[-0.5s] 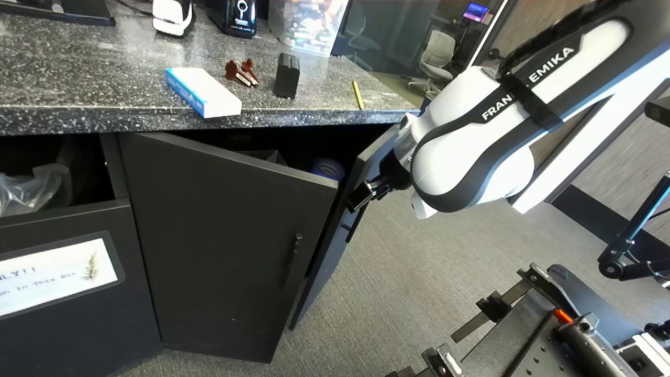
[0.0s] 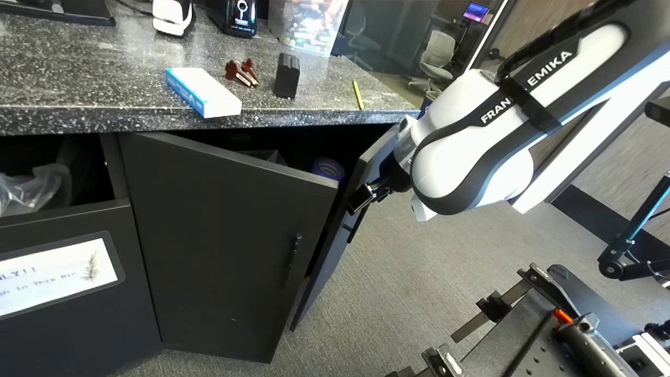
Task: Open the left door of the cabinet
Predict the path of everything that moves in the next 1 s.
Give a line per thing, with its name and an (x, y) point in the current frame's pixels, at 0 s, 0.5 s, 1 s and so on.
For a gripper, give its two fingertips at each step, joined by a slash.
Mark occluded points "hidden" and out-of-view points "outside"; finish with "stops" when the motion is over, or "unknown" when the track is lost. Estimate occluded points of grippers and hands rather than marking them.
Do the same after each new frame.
black robot gripper: (352, 215)/(348, 208) (350, 216)/(346, 210) (339, 208)/(333, 203)

